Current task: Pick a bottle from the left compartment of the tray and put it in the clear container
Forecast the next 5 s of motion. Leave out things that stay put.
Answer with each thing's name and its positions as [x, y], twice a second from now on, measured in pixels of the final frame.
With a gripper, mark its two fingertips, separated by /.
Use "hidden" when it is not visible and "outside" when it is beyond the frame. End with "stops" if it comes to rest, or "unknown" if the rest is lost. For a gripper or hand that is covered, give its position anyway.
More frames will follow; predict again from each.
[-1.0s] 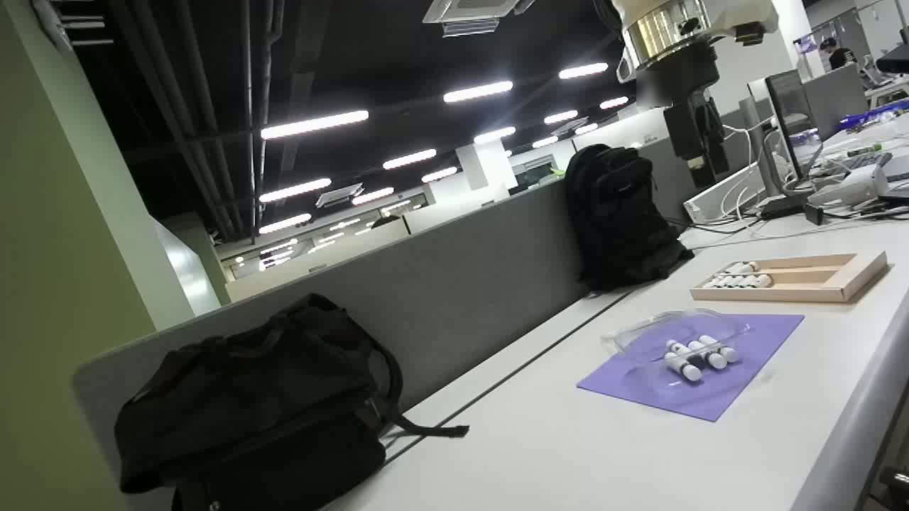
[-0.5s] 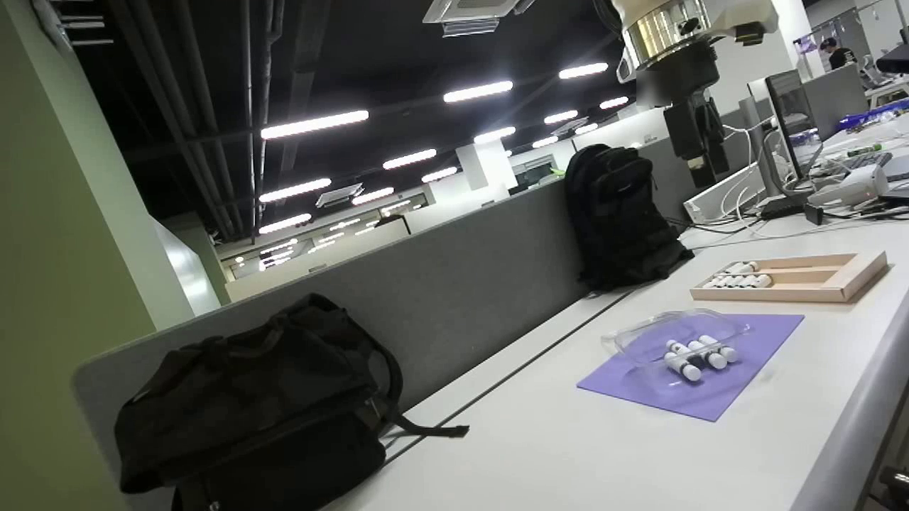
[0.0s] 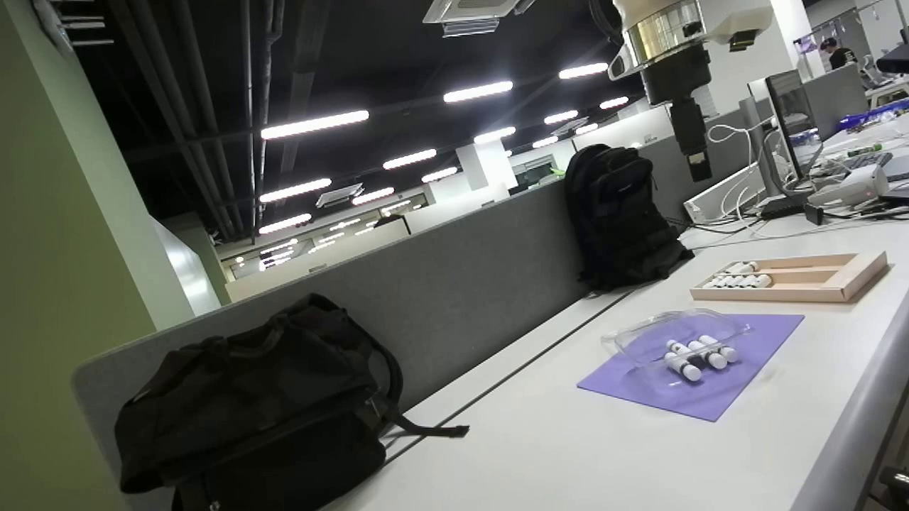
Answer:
gripper: [700, 167]/[702, 178] [687, 158]/[698, 170] [684, 159]/[693, 171] [696, 176]/[715, 190] [745, 196]/[774, 208] [743, 197]/[772, 208] [719, 196]/[758, 203] [714, 204]/[754, 208] [716, 205]/[756, 209] [738, 235]/[782, 239] [742, 260]/[787, 265]

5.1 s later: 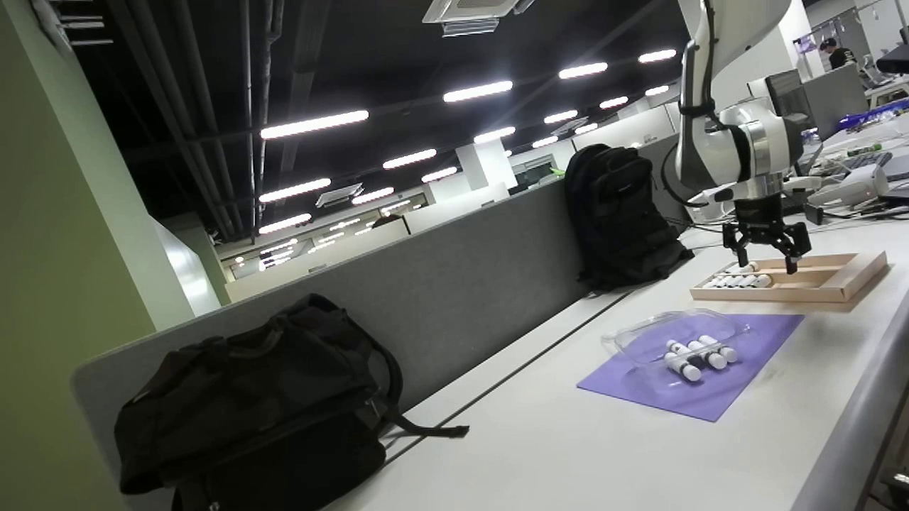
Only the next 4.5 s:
small white-capped bottle: [760, 281] [760, 281] [758, 284] [762, 287] [764, 286] [762, 280] [723, 264] [675, 270] [675, 308] [676, 343]
gripper: [746, 265]/[792, 271] [747, 277]/[791, 283] [748, 284]/[791, 289] [752, 294]/[796, 298] [759, 295]/[784, 297] [771, 290]/[784, 291] [725, 258]/[737, 258] [667, 269]/[680, 269] [633, 307]/[648, 307] [662, 330]/[684, 328]

